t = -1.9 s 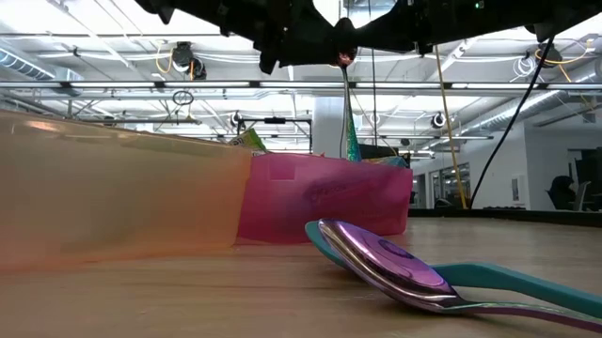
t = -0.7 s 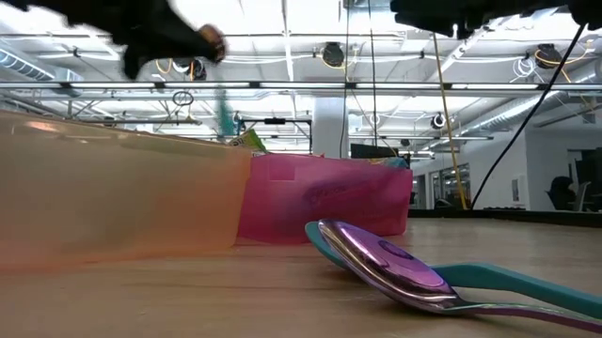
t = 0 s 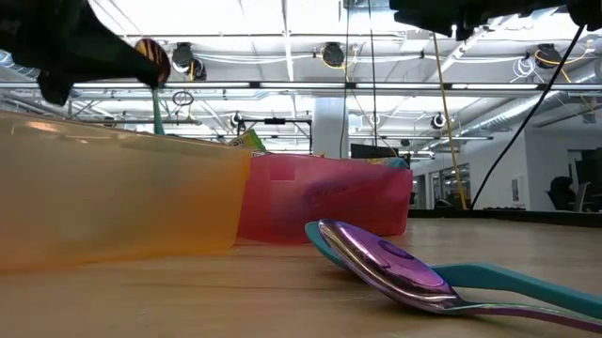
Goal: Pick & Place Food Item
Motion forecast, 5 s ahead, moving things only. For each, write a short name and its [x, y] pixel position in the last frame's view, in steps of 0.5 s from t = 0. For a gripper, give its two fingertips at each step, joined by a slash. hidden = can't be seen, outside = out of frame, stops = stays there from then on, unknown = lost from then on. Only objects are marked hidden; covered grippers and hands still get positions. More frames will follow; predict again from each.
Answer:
small iridescent metal spoon: [156, 106] [172, 143] hidden hidden hidden hidden hidden hidden hidden hidden hidden
teal plastic spoon: [453, 272] [453, 272] [453, 272] [453, 272] [453, 272] [453, 272] [448, 263] [441, 251] [409, 241] [393, 239] [389, 210]
robot's left gripper: [158, 66]/[158, 65] [173, 98]/[174, 95] [173, 108]/[178, 89] [174, 82]/[176, 58] [173, 48]/[178, 27] [191, 57]/[199, 31] [201, 73]/[218, 45] [210, 81]/[228, 55] [222, 83]/[233, 48] [235, 74]/[227, 16] [241, 82]/[238, 31]
robot's right gripper: [390, 15]/[394, 27] [390, 17]/[394, 28] [390, 16]/[394, 27] [390, 18]/[394, 28] [390, 10]/[392, 24] outside outside outside [522, 110]/[455, 154] [430, 162]/[390, 155] [425, 282]/[390, 265]

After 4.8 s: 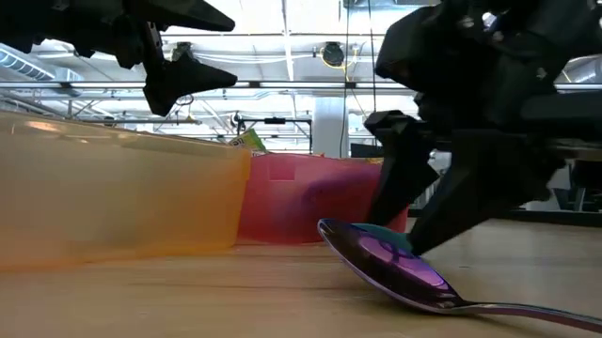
teal plastic spoon: [392, 239] [384, 165] [375, 91] [365, 32] [358, 34] [346, 30] [263, 25] [169, 57] hidden hidden hidden
robot's left gripper: [240, 79]/[236, 26] [240, 83]/[237, 33] [241, 81]/[239, 29] [291, 11]/outside [295, 13]/outside [310, 12]/[311, 10] [226, 8]/[227, 7] [125, 41]/[125, 39] [108, 82]/[109, 81] [138, 112]/[139, 110] [147, 121]/[156, 108]
robot's right gripper: [403, 268]/[371, 245] [446, 293]/[432, 286] [407, 114]/[404, 114] [354, 43]/[354, 42] [344, 47]/[344, 46] [339, 47]/[341, 45] outside outside outside outside outside

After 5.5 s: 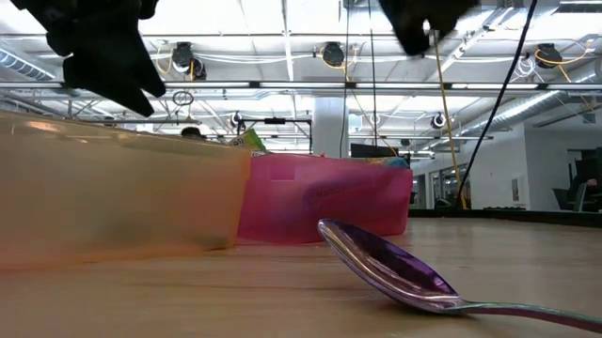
large iridescent purple spoon: [451, 284] [442, 310] [447, 312] [470, 183] [499, 155] [530, 236] [527, 236] [527, 236] [527, 235] [523, 212] [438, 36]
robot's left gripper: [156, 115]/[167, 96] [162, 111]/[174, 90] [172, 116]/[187, 97] [172, 117]/[186, 97] [171, 117]/[186, 97] [172, 117]/[186, 96] [172, 117]/[186, 96] [173, 117]/[188, 96] [177, 120]/[194, 100] [180, 118]/[196, 97] [250, 48]/[261, 8]
robot's right gripper: outside outside [462, 242]/[460, 242] [374, 336]/[374, 336] outside [488, 233]/[488, 233] [461, 172]/[459, 172] [494, 208]/[472, 218] [483, 250]/[466, 252] [469, 225]/[469, 226] outside

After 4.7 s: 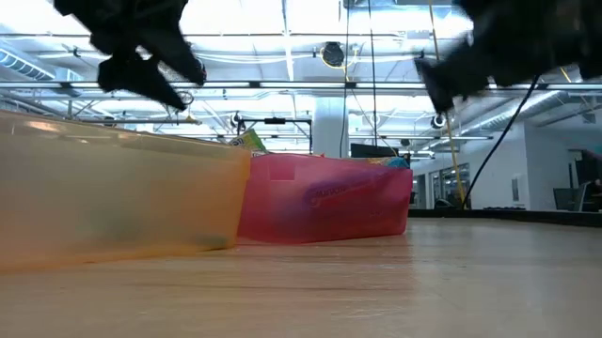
large iridescent purple spoon: [470, 66] [416, 16] [371, 13] [352, 18] [323, 8] [150, 62] [113, 133] [123, 137] [127, 143] hidden hidden
robot's left gripper: [187, 112]/[204, 89] [296, 13]/outside [342, 17]/outside [355, 15]/outside outside [171, 35]/[171, 35] [145, 99]/[145, 97] [157, 120]/[158, 62] [156, 82]/[142, 11] [153, 28]/outside outside
robot's right gripper: [423, 107]/[423, 108] outside outside outside outside outside outside outside stops

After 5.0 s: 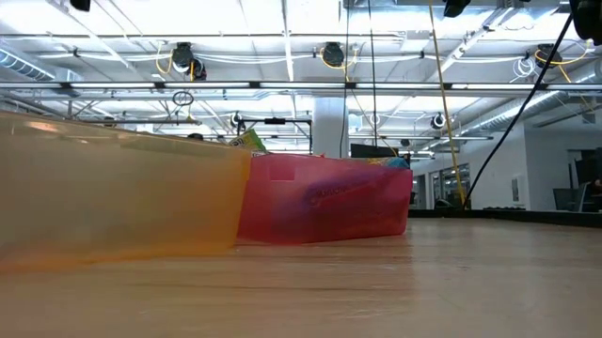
robot's left gripper: outside outside [158, 17]/outside [132, 47]/[118, 25] [135, 57]/[122, 36] [147, 80]/[135, 61] [149, 77]/[133, 59] [150, 98]/[135, 83] [149, 102]/[135, 89] stops
robot's right gripper: outside outside outside [474, 11]/[459, 29] [477, 45]/[463, 56] [481, 51]/[465, 63] [480, 65]/[464, 77] [456, 126]/[451, 133] [459, 144]/[454, 147] stops

